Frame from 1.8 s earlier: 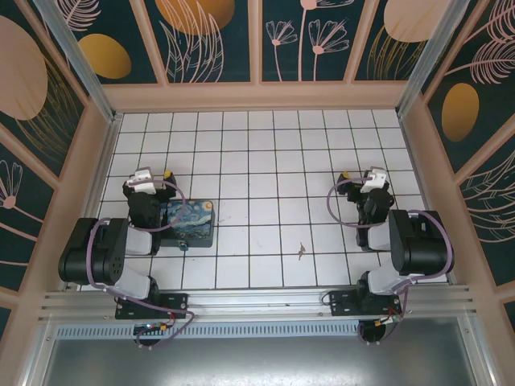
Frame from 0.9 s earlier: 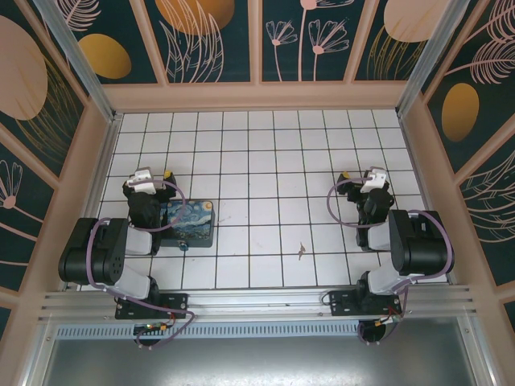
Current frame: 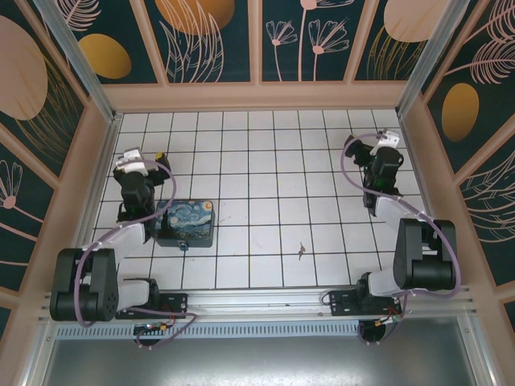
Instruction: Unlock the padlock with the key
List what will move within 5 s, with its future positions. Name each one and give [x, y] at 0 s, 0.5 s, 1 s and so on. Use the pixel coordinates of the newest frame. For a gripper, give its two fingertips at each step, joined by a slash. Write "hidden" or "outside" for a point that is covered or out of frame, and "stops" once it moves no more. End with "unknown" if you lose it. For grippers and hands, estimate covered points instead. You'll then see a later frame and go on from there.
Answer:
Starry Night tin box: [183, 223] [183, 223] [183, 223] [195, 225] [210, 222] [233, 210] [253, 203] [258, 203] stops
small teal padlock: [183, 246] [183, 246] [183, 246] [195, 248] [213, 243] [237, 231] [252, 225] [258, 225] stops
robot's left gripper: [128, 162]/[157, 154] [133, 179]/[158, 164] [154, 213]/[175, 197] [167, 219]/[185, 203] [180, 219]/[197, 204] [209, 211]/[228, 199] [229, 200]/[249, 190] [234, 198]/[254, 188] [220, 180]/[244, 174] [206, 184]/[231, 177] [206, 191]/[231, 183]
robot's right gripper: [355, 137]/[381, 146] [300, 159]/[321, 165] [249, 198]/[268, 201] [222, 210]/[236, 212] [227, 212]/[235, 214] [253, 190]/[259, 193] [274, 191]/[281, 195] [273, 188]/[293, 199] [300, 180]/[323, 192] [294, 219]/[313, 226] [297, 240]/[311, 245]

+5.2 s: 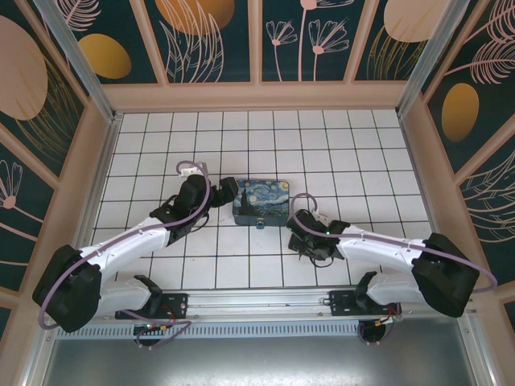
robot's left gripper: [207, 190]/[232, 182] [209, 190]/[234, 182] [210, 191]/[234, 183] [211, 192]/[235, 185] [216, 194]/[239, 187] [223, 194]/[244, 185] stops
robot's right gripper: [296, 243]/[310, 247] [297, 245]/[308, 249] [299, 247]/[307, 249] [294, 245]/[294, 245] [291, 233]/[291, 233] [287, 213]/[287, 213] [294, 243]/[295, 243] [286, 240]/[301, 244] [288, 244]/[304, 247] [289, 244]/[304, 246] [278, 237]/[293, 238]

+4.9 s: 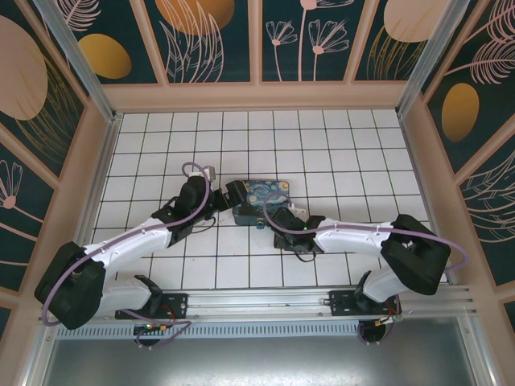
robot's right gripper: [281, 239]/[296, 240] [278, 235]/[293, 235] [283, 241]/[298, 241] [283, 244]/[297, 242] [283, 246]/[291, 245] [283, 249]/[294, 247] [284, 253]/[295, 251] [286, 253]/[286, 253] [286, 247]/[286, 247] [278, 236]/[278, 236] [272, 230]/[288, 231]

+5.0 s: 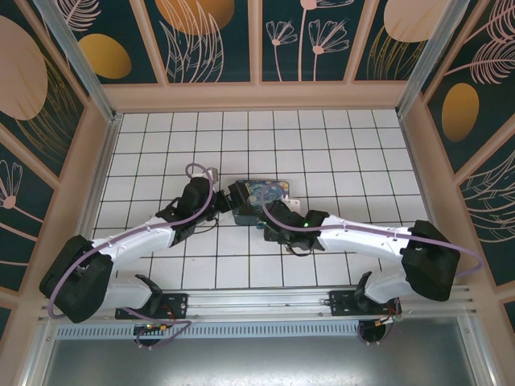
small metal keys on a ring: [287, 249] [287, 249] hidden hidden hidden hidden hidden hidden [265, 176] [257, 170] [250, 169]
robot's left gripper: [226, 198]/[246, 190] [227, 199]/[247, 191] [226, 199]/[247, 191] [226, 198]/[247, 190] [226, 198]/[247, 190] [226, 198]/[247, 190] [227, 196]/[248, 188] [235, 196]/[252, 186] [252, 185]/[256, 168] [254, 177]/[251, 159] [257, 170]/[250, 152]
robot's right gripper: [272, 230]/[288, 231] [282, 240]/[298, 239] [277, 246]/[291, 241] [277, 250]/[290, 245] [278, 255]/[288, 252] [279, 254]/[280, 254] [278, 241]/[278, 241] [278, 218]/[278, 219] [277, 178]/[277, 178] [263, 161]/[263, 161] [253, 159]/[254, 159]

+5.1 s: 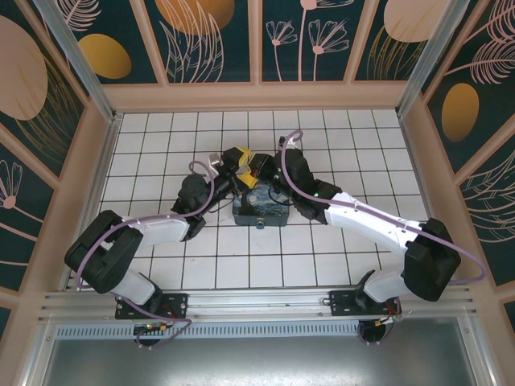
small metal keys on a ring: [249, 169] [252, 169] [252, 169] [243, 170] [247, 173] [252, 172] [253, 173] [253, 173] [253, 174] [253, 174] [256, 177]
robot's left gripper: [257, 169]/[250, 151] [255, 167]/[247, 151] [254, 170]/[247, 152] [255, 171]/[247, 151] [255, 171]/[247, 151] [253, 171]/[246, 154] [251, 169]/[247, 157] [251, 172]/[247, 159] [250, 170]/[248, 164] [250, 169]/[249, 168] [251, 173]/[251, 173]
robot's right gripper: [253, 159]/[253, 159] [257, 160]/[257, 160] [257, 160]/[258, 160] [247, 161]/[247, 161] [253, 168]/[253, 168] [259, 167]/[259, 167] [261, 168]/[261, 168] [261, 168]/[261, 168] [261, 168]/[261, 168] [259, 167]/[259, 168] [281, 175]/[288, 182]

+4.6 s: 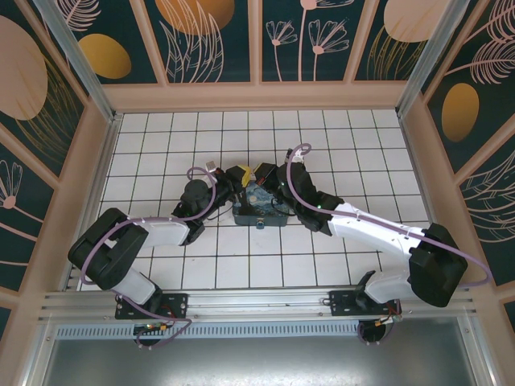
small metal keys on a ring: [253, 174] [256, 178] [261, 182] [267, 181] stops
robot's left gripper: [250, 169]/[249, 168] [253, 172]/[253, 171] [261, 175]/[261, 175] [267, 174]/[268, 174] stops
robot's right gripper: [259, 167]/[260, 167] [283, 177]/[290, 184] [279, 187]/[286, 185] [274, 187]/[279, 185] [268, 187]/[270, 186] [267, 186]/[267, 186] [267, 183]/[267, 183] [272, 179]/[276, 177] [269, 185]/[272, 182] [267, 182]/[267, 182] [270, 177]/[273, 175]

